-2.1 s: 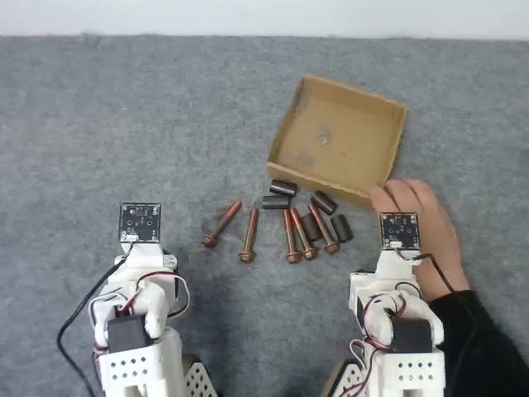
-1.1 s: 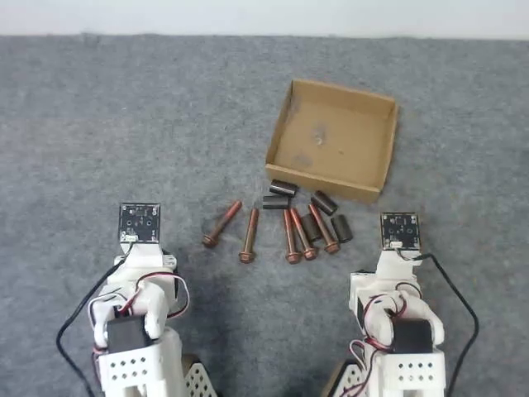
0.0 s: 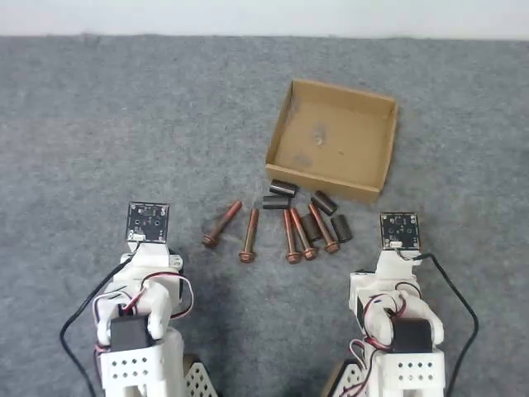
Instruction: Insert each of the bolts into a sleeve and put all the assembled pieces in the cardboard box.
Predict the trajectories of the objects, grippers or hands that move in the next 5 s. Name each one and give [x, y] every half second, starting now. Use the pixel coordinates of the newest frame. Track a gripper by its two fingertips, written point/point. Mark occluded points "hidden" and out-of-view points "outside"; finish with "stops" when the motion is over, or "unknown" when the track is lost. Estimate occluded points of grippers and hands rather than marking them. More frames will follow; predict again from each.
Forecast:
left gripper: [155, 253]/[166, 252] [153, 245]/[163, 244] [145, 231]/[155, 230] [135, 217]/[145, 217] [119, 203]/[130, 202] [123, 194]/[134, 192] [150, 210]/[160, 210] [152, 215]/[163, 214] [154, 220]/[166, 218] [163, 221]/[178, 220] [186, 224]/[203, 225]
right gripper: [371, 271]/[381, 271] [368, 248]/[381, 249] [366, 225]/[379, 227] [365, 215]/[376, 215] [354, 217]/[364, 216] [355, 213]/[366, 212] [353, 218]/[365, 215] [346, 223]/[360, 218] [338, 228]/[356, 222] [334, 231]/[352, 223] [333, 232]/[350, 224]

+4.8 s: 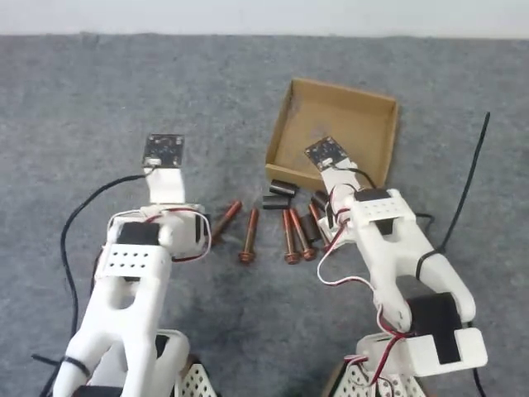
copper flange bolt: [222, 225] [222, 225] [217, 221] [212, 217] [210, 210] [211, 200] [212, 194] stops
left gripper: [177, 223]/[193, 223] [200, 224]/[217, 227] [199, 220]/[216, 222] [199, 216]/[215, 216] [199, 208]/[215, 207] [201, 194]/[216, 193] [201, 182]/[216, 181] [193, 179]/[209, 165] [191, 173]/[207, 156] [194, 194]/[208, 180] [194, 195]/[206, 180]

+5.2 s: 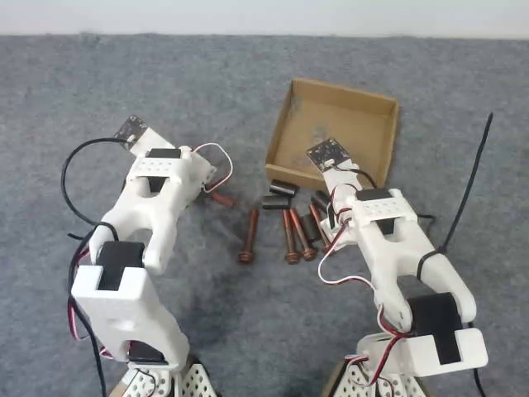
copper flange bolt: [211, 193] [202, 201] [191, 214] stops
black cylindrical sleeve: hidden hidden hidden hidden [383, 239] [384, 241] [384, 241] hidden hidden hidden [399, 106]
left gripper: [194, 195]/[206, 180] [192, 198]/[202, 191] [186, 205]/[196, 204] stops
right gripper: [334, 232]/[350, 224] [334, 232]/[350, 224] [361, 231]/[378, 227] [376, 232]/[393, 231] [375, 233]/[392, 231] [375, 233]/[393, 231] [376, 239]/[393, 235] [380, 229]/[396, 224] [386, 208]/[403, 203] [388, 148]/[405, 144] [390, 112]/[407, 110]

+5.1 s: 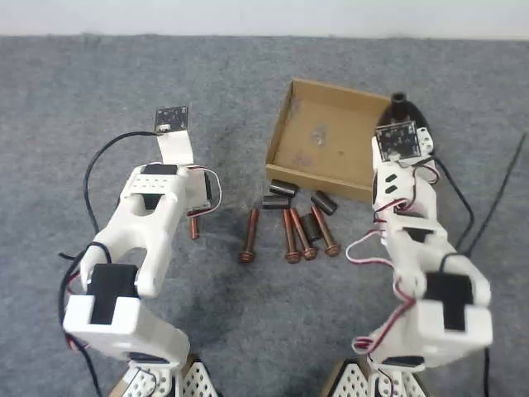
copper flange bolt: [193, 215] [193, 215] [193, 215] [193, 215] [193, 214] hidden hidden [211, 122] [264, 136] [278, 129] [277, 142]
black cylindrical sleeve: [399, 106] [363, 123] [332, 144] [324, 176] [317, 186] [317, 186] [317, 186] [317, 186] [317, 186] [311, 190] [293, 184]
left gripper: [187, 206]/[197, 205] [187, 206]/[197, 205] [187, 206]/[197, 205] [187, 206]/[197, 205] [187, 205]/[197, 205] [178, 181]/[188, 180] [184, 148]/[195, 147] [205, 118]/[217, 117] [260, 130]/[272, 132] [273, 121]/[285, 124] [272, 133]/[285, 137]
right gripper: [391, 106]/[407, 104] [354, 123]/[371, 123] [323, 145]/[340, 145] [315, 177]/[332, 175] [309, 189]/[326, 184] [309, 189]/[326, 184] [309, 189]/[326, 184] [309, 189]/[326, 184] [309, 189]/[326, 184] [302, 193]/[320, 189] [285, 186]/[303, 182]

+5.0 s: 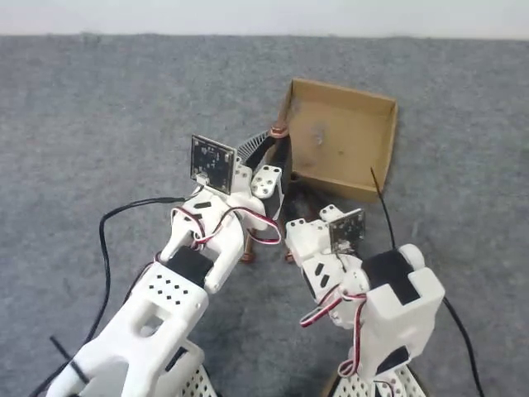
copper flange bolt: [277, 142] [274, 142] [273, 147] [273, 153] [272, 158] [271, 156] [270, 155] [272, 158] [275, 163] [277, 165] [278, 173]
black cylindrical sleeve: [293, 184] hidden hidden hidden hidden hidden hidden hidden hidden hidden [279, 184]
left gripper: [272, 133]/[285, 137] [269, 133]/[281, 136] [268, 139]/[280, 142] [267, 144]/[279, 147] [266, 150]/[279, 153] [265, 148]/[278, 151] [264, 147]/[277, 151] [266, 150]/[279, 154] [270, 154]/[282, 158] [271, 158]/[284, 161] [272, 167]/[285, 171]
right gripper: [285, 186]/[303, 182] [271, 190]/[288, 184] stops

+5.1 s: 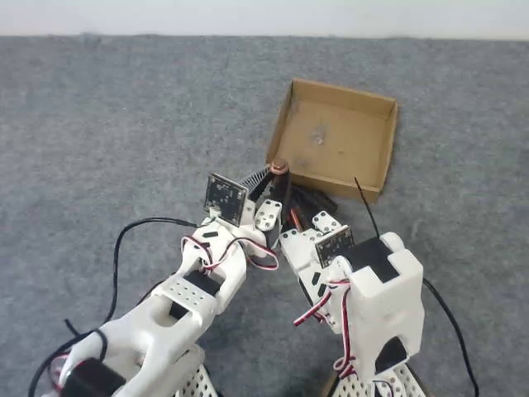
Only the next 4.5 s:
copper flange bolt: [279, 175] [281, 179] [283, 183] [285, 185] [286, 186] [287, 186] [288, 186] [303, 165] [326, 130] [345, 103]
black cylindrical sleeve: [279, 184] [281, 187] [284, 189] [285, 190] [286, 190] [287, 191] [288, 191] [302, 170] [325, 134] [344, 106]
left gripper: [272, 169]/[285, 173] [273, 170]/[292, 178] [273, 171]/[300, 184] [274, 172]/[303, 186] [250, 176]/[280, 186] [211, 183]/[242, 187] [172, 189]/[203, 187] [150, 200]/[181, 194] [139, 214]/[169, 206] [131, 226]/[160, 216]
right gripper: [274, 190]/[290, 184] [275, 191]/[292, 185] [277, 192]/[294, 186] [278, 192]/[295, 187] [278, 193]/[296, 187] [279, 193]/[296, 187] [280, 193]/[297, 187] [294, 170]/[312, 165] [317, 132]/[336, 130] [335, 102]/[355, 101]

